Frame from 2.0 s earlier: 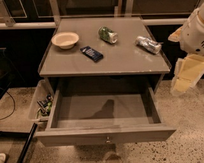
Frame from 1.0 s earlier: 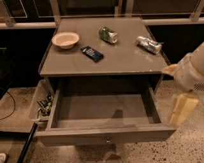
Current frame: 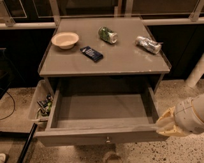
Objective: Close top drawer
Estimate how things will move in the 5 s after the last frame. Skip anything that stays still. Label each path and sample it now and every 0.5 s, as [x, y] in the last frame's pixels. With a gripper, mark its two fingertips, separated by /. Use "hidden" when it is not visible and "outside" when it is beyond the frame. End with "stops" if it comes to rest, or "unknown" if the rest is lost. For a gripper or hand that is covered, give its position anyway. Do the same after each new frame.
gray top drawer: [105, 112] [105, 112] [105, 112] [105, 112] [105, 112] [105, 111] [105, 111] [105, 106] [105, 99] [104, 98] [104, 97]
robot gripper with yellow fingers: [156, 124]/[157, 132] [155, 127]/[156, 132] [153, 136]/[154, 140] [146, 138]/[147, 143] [140, 138]/[141, 142] [137, 138]/[138, 142] [137, 139]/[138, 143] [136, 126]/[140, 152] [135, 110]/[141, 153] [127, 98]/[130, 132] [123, 92]/[123, 107]

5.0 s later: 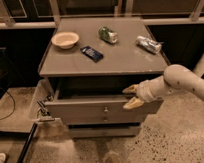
gray top drawer: [104, 97] [104, 96] [104, 95] [104, 95] [104, 95] [104, 95] [104, 95] [104, 95] [104, 95] [104, 94] [104, 93]
robot gripper with yellow fingers: [123, 92]/[123, 107] [126, 92]/[126, 102] [126, 90]/[126, 103] [127, 91]/[127, 108] [128, 99]/[129, 111] [130, 107]/[130, 114] [133, 111]/[134, 114] [133, 107]/[134, 109] [133, 105]/[134, 115] [135, 102]/[135, 121] [138, 96]/[139, 124]

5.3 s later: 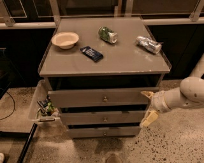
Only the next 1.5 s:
robot gripper with yellow fingers: [141, 92]/[142, 126] [147, 91]/[151, 125] [149, 80]/[157, 118] [149, 71]/[161, 110]

